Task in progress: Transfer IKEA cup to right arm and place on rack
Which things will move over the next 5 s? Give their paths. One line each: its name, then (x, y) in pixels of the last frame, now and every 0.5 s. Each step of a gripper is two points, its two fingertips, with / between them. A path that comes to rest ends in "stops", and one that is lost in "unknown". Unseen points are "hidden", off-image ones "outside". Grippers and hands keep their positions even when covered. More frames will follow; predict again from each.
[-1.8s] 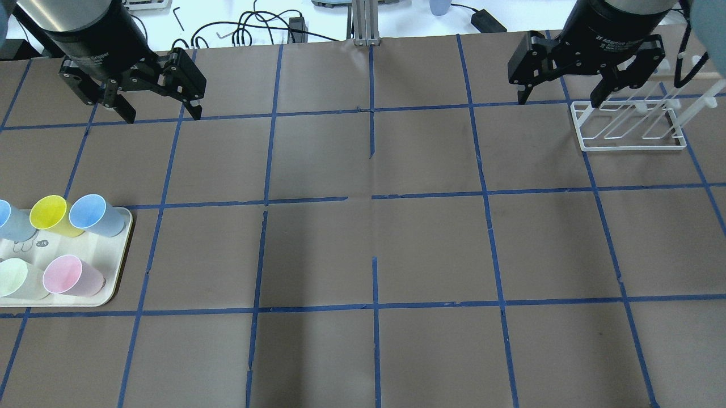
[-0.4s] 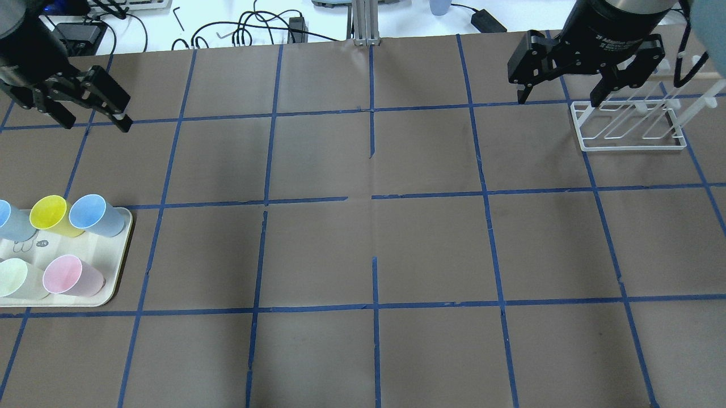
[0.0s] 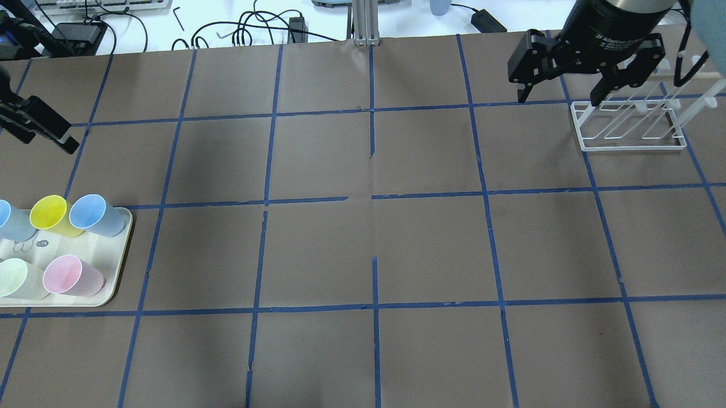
light blue plastic cup: (98, 216) (98, 216) (98, 216) (98, 216) (98, 216) (98, 216) (98, 216) (97, 216) (95, 214) (104, 202) (159, 157)
robot's left gripper: (30, 138)/(71, 148) (30, 162)/(62, 175) (43, 180)/(71, 194) (48, 187)/(72, 205) (55, 190)/(78, 209) (56, 190)/(79, 209) (59, 190)/(82, 209) (67, 196)/(86, 211) (78, 204)/(79, 204) (81, 197)/(81, 197) (98, 178)/(99, 178)

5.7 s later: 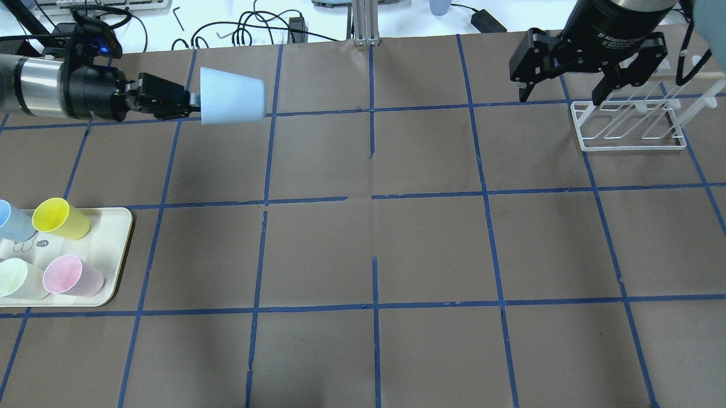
light blue plastic cup: (231, 96) (335, 54) (371, 69) (401, 74) (423, 68) (427, 69) stops
robot's left gripper: (219, 106)/(219, 105) (330, 68)/(329, 68) (365, 88)/(365, 87) (388, 91)/(388, 90) (414, 86)/(414, 85) stops
robot's right gripper: (525, 97)/(591, 101) (529, 95)/(593, 108) (581, 75)/(635, 111) (618, 51)/(647, 110) (589, 38)/(598, 112) (546, 16)/(548, 97) (503, 8)/(508, 87) (461, 19)/(474, 92) (452, 30)/(469, 101) (436, 31)/(455, 101) (433, 33)/(448, 85)

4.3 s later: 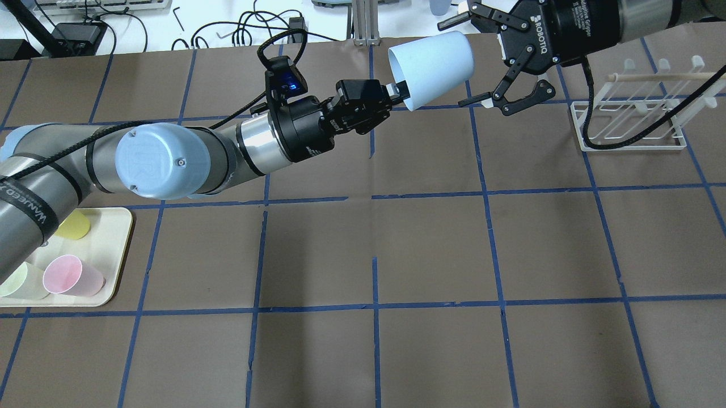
light blue plastic cup: (431, 69) (430, 67) (430, 65) (429, 64) (447, 66) (520, 88) (575, 87) (618, 78) (631, 78) (644, 79) (644, 89)
robot's left gripper: (418, 87)/(418, 86) (419, 88)/(419, 87) (419, 90)/(419, 88) (415, 96)/(414, 78) (397, 99)/(395, 77) (356, 116)/(354, 97) (307, 128)/(306, 110) (273, 146)/(281, 130) (215, 156)/(244, 151) (156, 105)/(204, 114) (144, 102)/(201, 104)
robot's right gripper: (439, 31)/(458, 101) (434, 31)/(452, 94) (434, 30)/(448, 81) (435, 30)/(448, 81) (449, 31)/(465, 80) (514, 61)/(541, 97) (588, 70)/(627, 90) (604, 60)/(645, 65) (609, 60)/(647, 61) (635, 64)/(670, 64) (642, 77)/(675, 77)

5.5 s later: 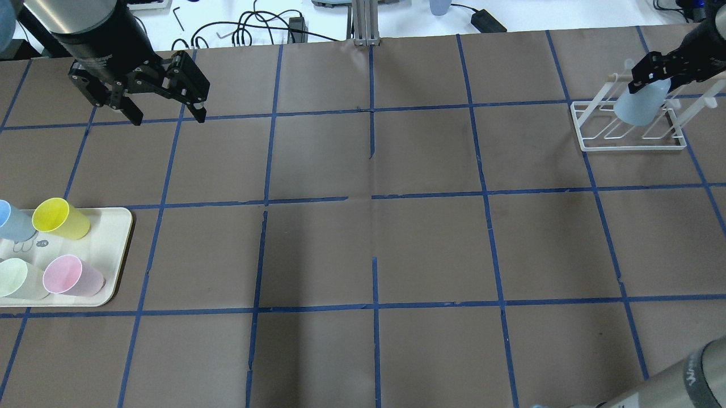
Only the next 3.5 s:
light blue plastic cup: (642, 100) (633, 113) (630, 118) stops
robot's right gripper: (635, 89)/(667, 89) (631, 89)/(672, 89) (640, 83)/(686, 84) (675, 96)/outside (690, 117)/outside (607, 112)/(678, 113) (530, 111)/(598, 107) (520, 104)/(585, 100)

